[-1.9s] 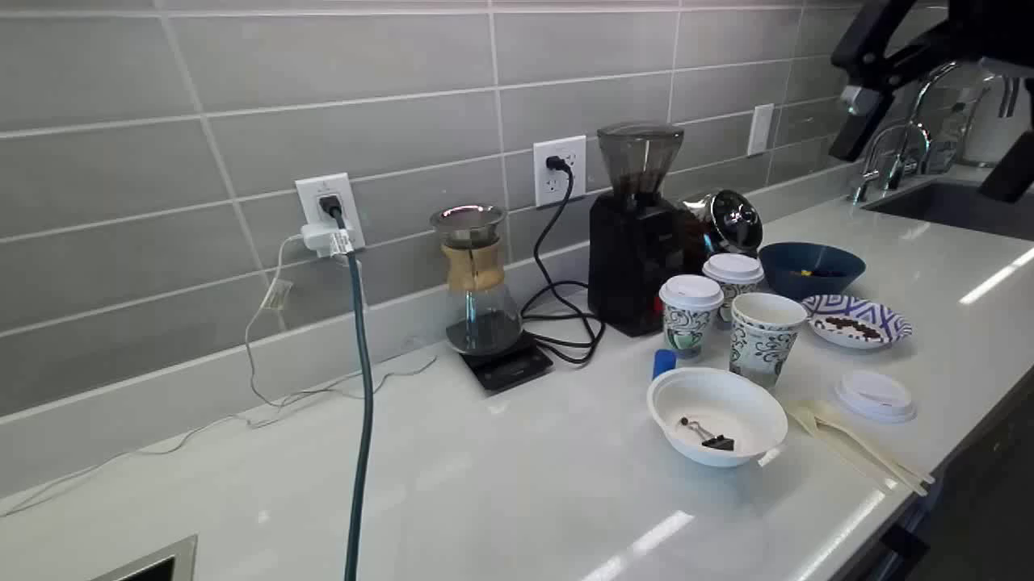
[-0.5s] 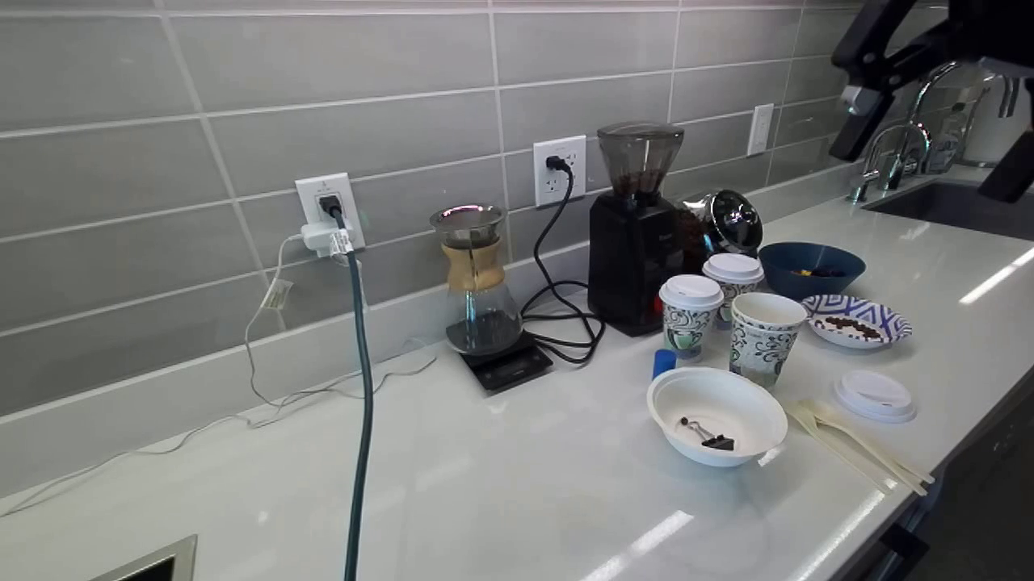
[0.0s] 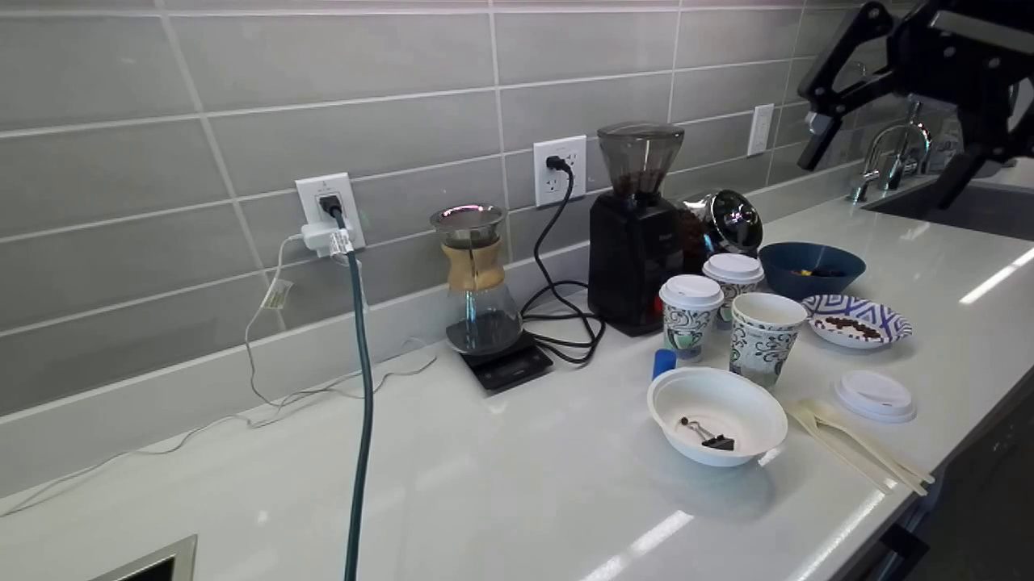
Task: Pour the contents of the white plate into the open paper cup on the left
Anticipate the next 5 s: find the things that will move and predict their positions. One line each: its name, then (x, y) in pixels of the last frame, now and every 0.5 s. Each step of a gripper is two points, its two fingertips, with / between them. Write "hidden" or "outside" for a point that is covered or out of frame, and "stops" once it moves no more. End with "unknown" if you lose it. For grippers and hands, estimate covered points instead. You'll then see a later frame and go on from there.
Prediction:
gripper: (926, 206)/(808, 170) (934, 183)/(830, 147) (933, 177)/(839, 138) (929, 178)/(836, 139) (918, 199)/(842, 159) (925, 245)/(859, 208) (935, 277)/(871, 242) (938, 284)/(873, 251) (938, 311)/(877, 287) (931, 316)/(874, 300) (915, 328)/(883, 319)

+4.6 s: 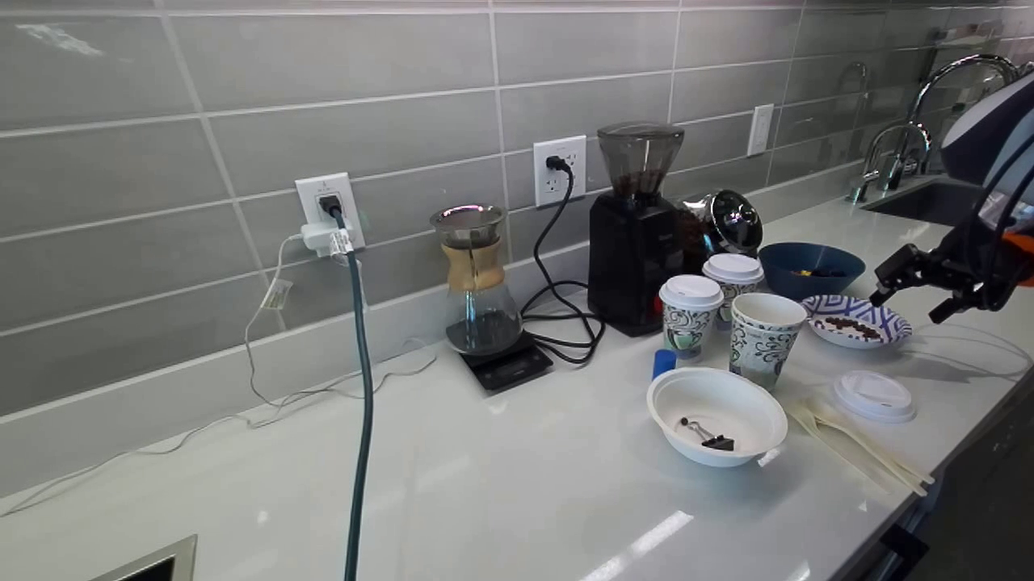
white paper plate with blue pattern: (855, 321) (855, 321) (856, 321) (854, 310) (866, 268) (874, 230) (864, 224) (847, 232) (830, 239) (809, 234) (806, 238)
coffee beans: (851, 326) (853, 329) (855, 331) (855, 322) (866, 278) (876, 243) (865, 242) (844, 254) (823, 266) (803, 263) (801, 267)
gripper: (932, 319)/(876, 304) (913, 330)/(885, 322) (905, 334)/(900, 332) (899, 319)/(896, 318) (913, 266)/(911, 266) (932, 223)/(929, 222) (911, 227)/(908, 226) (888, 235)/(886, 234) (888, 235)/(885, 234) (863, 226)/(860, 225) (858, 228)/(856, 228)

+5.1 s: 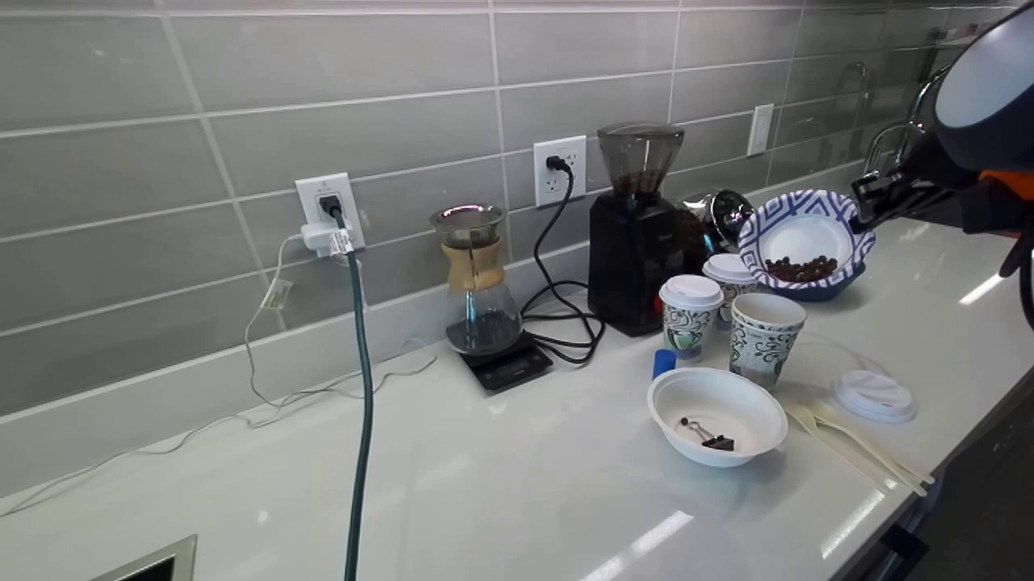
gripper: (858, 228)/(856, 228) (854, 227)/(851, 227) (842, 221)/(839, 221) (839, 216)/(836, 217) (848, 219)/(846, 220) (847, 217)/(845, 218) (849, 212)/(846, 213) (848, 213)/(846, 214) (844, 207)/(842, 208) (844, 212)/(842, 214) (840, 203)/(838, 205)

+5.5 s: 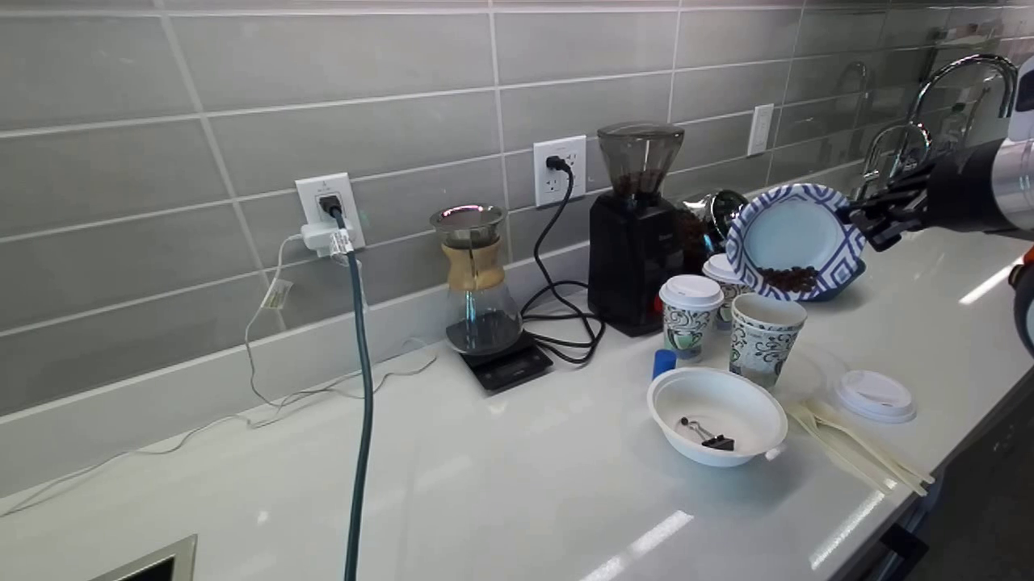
white paper plate with blue pattern: (795, 242) (790, 243) (786, 244) (781, 244) (776, 235) (775, 228) (774, 222) (788, 216) (803, 210) (828, 208) (878, 228)
coffee beans: (788, 279) (783, 282) (778, 284) (773, 284) (768, 274) hidden hidden hidden hidden hidden hidden
gripper: (845, 214)/(843, 216) (841, 222)/(839, 223) (837, 218)/(835, 220) (825, 211)/(823, 213) (823, 203)/(822, 205) (820, 190)/(818, 193) (823, 187)/(821, 189) (824, 185)/(822, 187) (831, 184)/(829, 186) (883, 177)/(880, 179) (934, 199)/(932, 201)

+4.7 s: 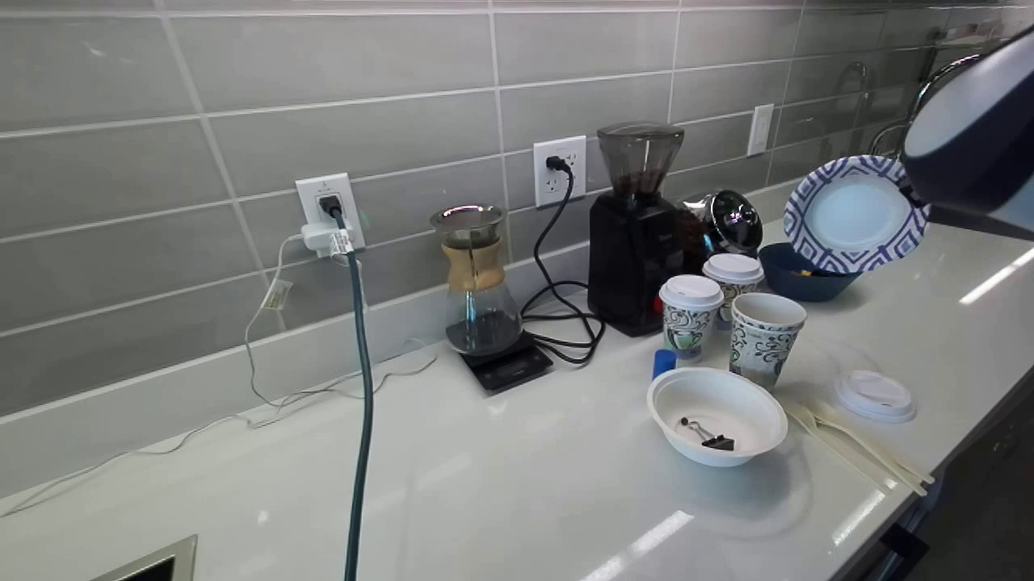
white paper plate with blue pattern: (856, 215) (896, 238) (914, 245) (891, 236) (867, 227) (846, 241) (830, 274) (794, 329) (762, 374) (740, 391) (723, 403)
gripper: (909, 185)/(907, 187) (953, 221)/(950, 221) (974, 237)/(971, 237) (944, 211)/(942, 211) (923, 229)/(921, 228) (904, 243)/(902, 241) (894, 280)/(892, 278) (862, 347)/(860, 346) (818, 374)/(816, 373) (800, 399)/(798, 398) (778, 404)/(771, 401)

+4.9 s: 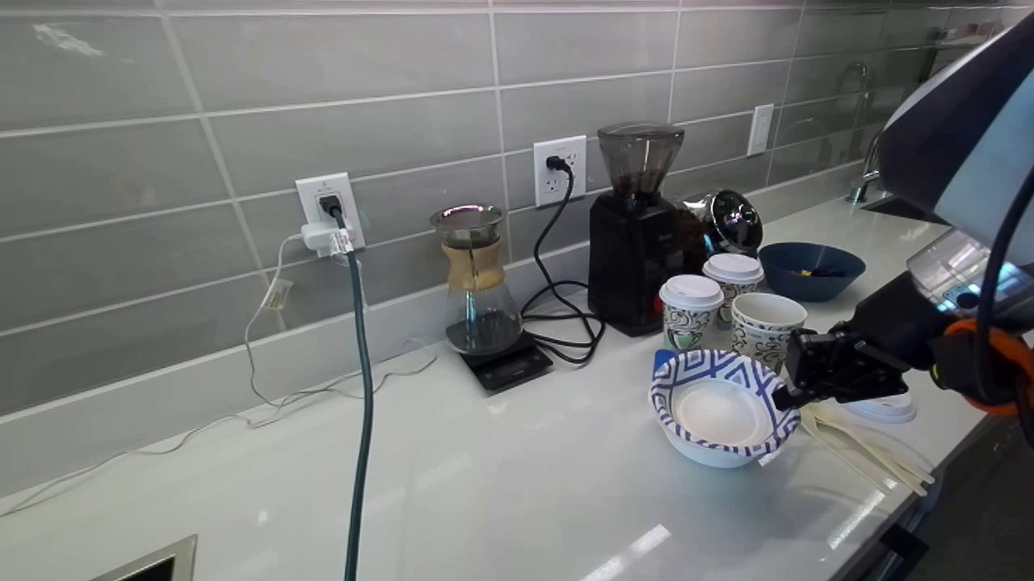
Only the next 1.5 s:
gripper: (781, 406)/(779, 406) (786, 385)/(755, 374) (849, 333)/(793, 328) (998, 196)/(949, 190)

